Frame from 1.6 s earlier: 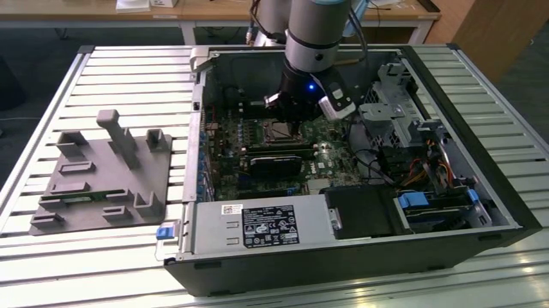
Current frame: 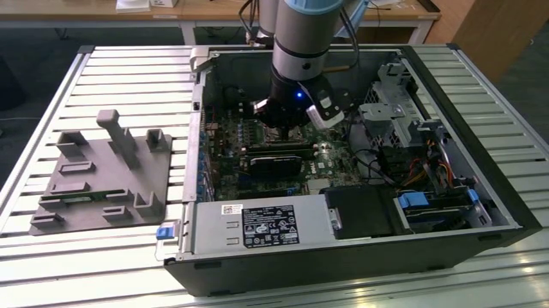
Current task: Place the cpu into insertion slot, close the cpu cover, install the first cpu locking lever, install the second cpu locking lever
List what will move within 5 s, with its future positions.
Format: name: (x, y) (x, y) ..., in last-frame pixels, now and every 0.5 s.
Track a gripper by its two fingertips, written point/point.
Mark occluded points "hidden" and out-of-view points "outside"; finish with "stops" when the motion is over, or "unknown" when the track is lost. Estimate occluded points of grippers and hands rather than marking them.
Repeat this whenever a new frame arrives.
metal cpu locking lever: (292, 136) (290, 137) (287, 137) (285, 138) (284, 139) stops
gripper: (283, 139)/(282, 139) (281, 141)/(280, 141) (276, 142)/(275, 142) (273, 143)/(272, 143) (272, 144)/(271, 144) (271, 143)/(271, 143) (269, 144)/(268, 144) stops

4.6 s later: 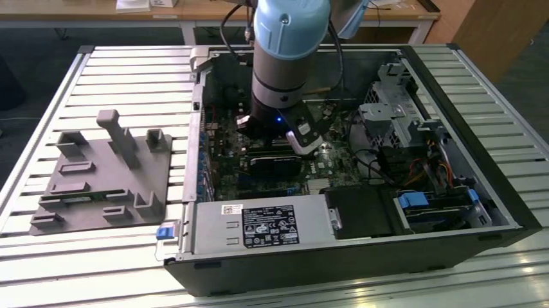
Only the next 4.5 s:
gripper: (267, 147)/(267, 147) (267, 148)/(266, 148) (267, 147)/(266, 147) (266, 147)/(265, 147) (265, 146)/(264, 146) (264, 146)/(263, 146) (264, 146)/(263, 146) (264, 143)/(263, 143) (264, 139)/(263, 139) (264, 136)/(263, 136)

